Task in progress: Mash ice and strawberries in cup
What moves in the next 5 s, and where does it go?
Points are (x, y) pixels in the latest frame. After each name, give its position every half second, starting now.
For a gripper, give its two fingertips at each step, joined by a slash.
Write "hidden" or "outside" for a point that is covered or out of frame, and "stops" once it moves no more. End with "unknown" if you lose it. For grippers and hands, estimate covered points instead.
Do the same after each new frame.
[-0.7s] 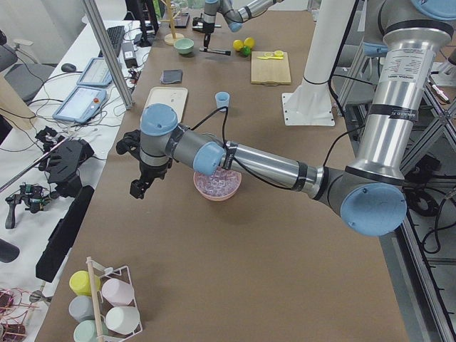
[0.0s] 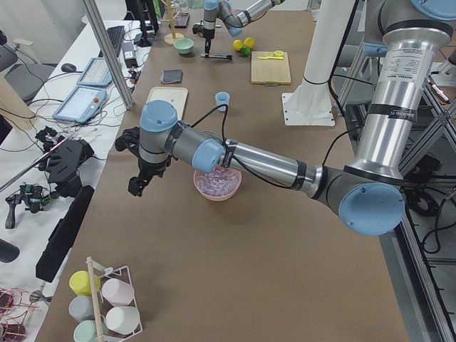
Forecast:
robot's left gripper: (139, 195)/(158, 178) (139, 195)/(158, 178) (138, 193)/(157, 175) (137, 189)/(155, 171) (132, 186)/(148, 167) (132, 192)/(146, 171) (128, 211)/(141, 188) (131, 226)/(145, 203) (134, 231)/(147, 209) stops
robot's right gripper: (207, 60)/(207, 59) (204, 54)/(206, 50) (200, 35)/(202, 32) (203, 15)/(204, 11) (207, 6)/outside (204, 8)/outside (207, 15)/(206, 7) (209, 13)/(209, 5) stops

